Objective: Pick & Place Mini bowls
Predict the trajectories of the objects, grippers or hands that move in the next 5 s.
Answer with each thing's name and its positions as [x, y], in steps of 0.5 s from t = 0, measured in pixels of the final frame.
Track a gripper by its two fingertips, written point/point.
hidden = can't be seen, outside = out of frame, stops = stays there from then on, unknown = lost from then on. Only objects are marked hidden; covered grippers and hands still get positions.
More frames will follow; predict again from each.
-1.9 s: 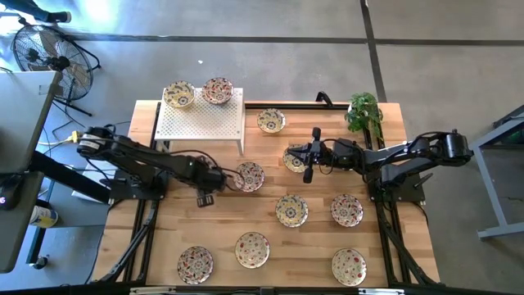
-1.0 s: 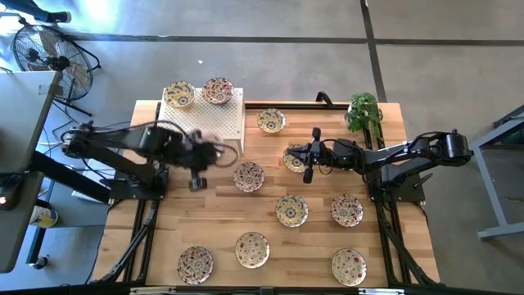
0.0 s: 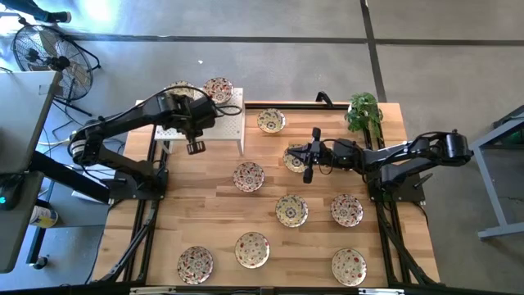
robot's left gripper: [198, 129]/[198, 129] [199, 131]/[200, 132] [198, 130]/[198, 134] [197, 125]/[199, 134] [200, 121]/[203, 129] [206, 130]/[206, 131] [224, 153]/[224, 153] [229, 167]/[229, 167] [229, 167]/[229, 167] [232, 168]/[232, 168] [232, 173]/[232, 173]
robot's right gripper: [287, 151]/[287, 151] [287, 151]/[287, 151] [287, 151]/[287, 151] [287, 151]/[287, 151] [287, 151]/[287, 151] [288, 149]/[288, 149] [289, 146]/[290, 146] [304, 154]/[308, 148] [302, 173]/[303, 162] [304, 175]/[302, 167] [301, 171]/[300, 170]

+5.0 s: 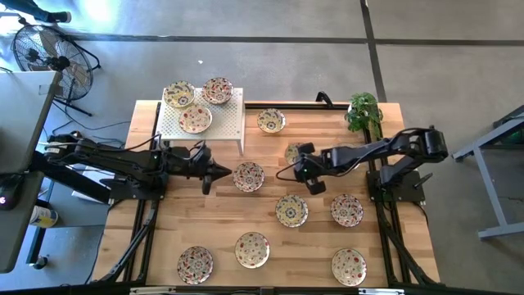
yellow and blue patterned bowl: [299, 157] [270, 162] [247, 167] [237, 175] [231, 176] [225, 166] [213, 135] [195, 91] [187, 83] [187, 85] [187, 87]
robot's left gripper: [232, 173]/[232, 173] [232, 170]/[234, 173] [227, 171]/[232, 174] [226, 170]/[231, 172] [224, 174]/[225, 174] [221, 169]/[221, 170] [202, 121]/[202, 121] [185, 87]/[185, 88] [175, 84]/[175, 84] stops
robot's right gripper: [301, 171]/[300, 170] [278, 174]/[278, 174] [259, 179]/[258, 179] [249, 185]/[249, 185] [246, 188]/[243, 185] [259, 181]/[254, 173] [285, 175]/[285, 173] [289, 173]/[289, 173] stops

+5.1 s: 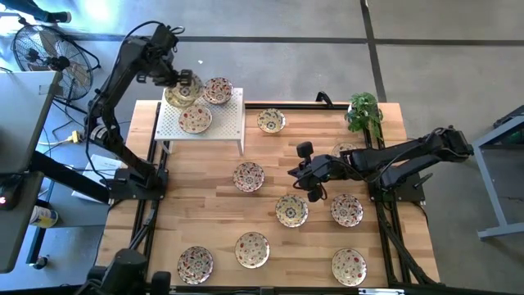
yellow and blue patterned bowl: [187, 88] [186, 89] [185, 92] [182, 93] [178, 93] [178, 93] hidden [178, 93] stops
robot's left gripper: [172, 86]/[173, 86] [170, 87]/[174, 88] [169, 88]/[175, 89] [167, 89]/[173, 90] [166, 90]/[172, 92] [202, 69]/[203, 70] [256, 103]/[256, 103] [263, 126]/[263, 126] [267, 123]/[267, 123] [255, 116]/[255, 116] [242, 148]/[242, 148]
robot's right gripper: [289, 173]/[289, 173] [289, 173]/[289, 173] [289, 173]/[289, 173] [288, 172]/[288, 172] [287, 172]/[287, 172] [281, 163]/[281, 163] [282, 155]/[282, 155] [283, 152]/[283, 152] [291, 128]/[291, 128] [295, 140]/[295, 140] [296, 154]/[298, 152]

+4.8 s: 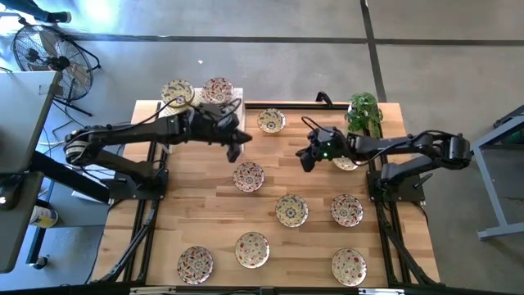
red and dark patterned bowl: [195, 265] [195, 265] [195, 265] [195, 265] [196, 263] [196, 263] [196, 262] [197, 263] [197, 275] [202, 259] [212, 220]
robot's left gripper: [252, 137]/[252, 137] [239, 161]/[239, 161] [225, 214]/[225, 214] [200, 250]/[200, 254] [201, 249]/[201, 258] [200, 250]/[199, 259] [201, 245]/[200, 253] [200, 245]/[199, 253] [199, 250]/[198, 258] [199, 255]/[199, 258] [203, 217]/[204, 218]
robot's right gripper: [296, 154]/[297, 153] [296, 153]/[298, 149] [296, 147]/[299, 142] [296, 145]/[298, 140] [295, 146]/[297, 141] [292, 143]/[294, 139] stops

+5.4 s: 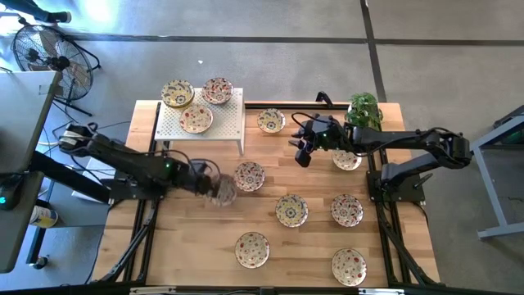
robot's left gripper: [210, 186]/[210, 186] [202, 184]/[203, 184] [205, 185]/[211, 190] [206, 188]/[209, 195] [209, 190]/[211, 195] [204, 194]/[204, 196] [207, 193]/[207, 197] [222, 189]/[219, 200] [224, 188]/[219, 199] [224, 189]/[221, 197] [223, 194]/[222, 196]

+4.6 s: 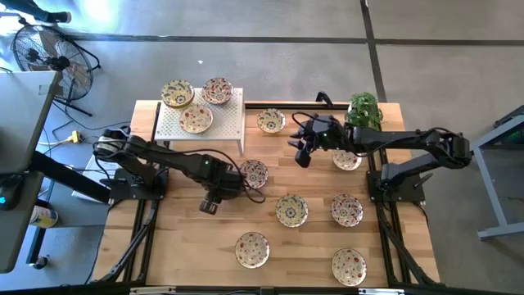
red and dark patterned bowl: hidden hidden hidden [224, 103] [217, 90] [217, 90] [217, 90] [217, 90] hidden [217, 89] [217, 89]
robot's left gripper: [223, 190]/[220, 198] [222, 194]/[222, 196] [219, 191]/[219, 191] [229, 122]/[229, 123] [226, 92]/[226, 92] [226, 94]/[227, 95] [225, 96]/[225, 97] [224, 97]/[226, 100] [225, 92]/[228, 95] [242, 119]/[242, 119] [228, 143]/[228, 143]
robot's right gripper: [288, 142]/[290, 137] [289, 144]/[291, 139] [289, 143]/[290, 138] [287, 141]/[289, 136] [287, 140]/[289, 135] [287, 139]/[289, 134] [287, 139]/[289, 134] [287, 139]/[289, 134] [287, 139]/[289, 134] [297, 146]/[297, 146] [304, 155]/[304, 155]

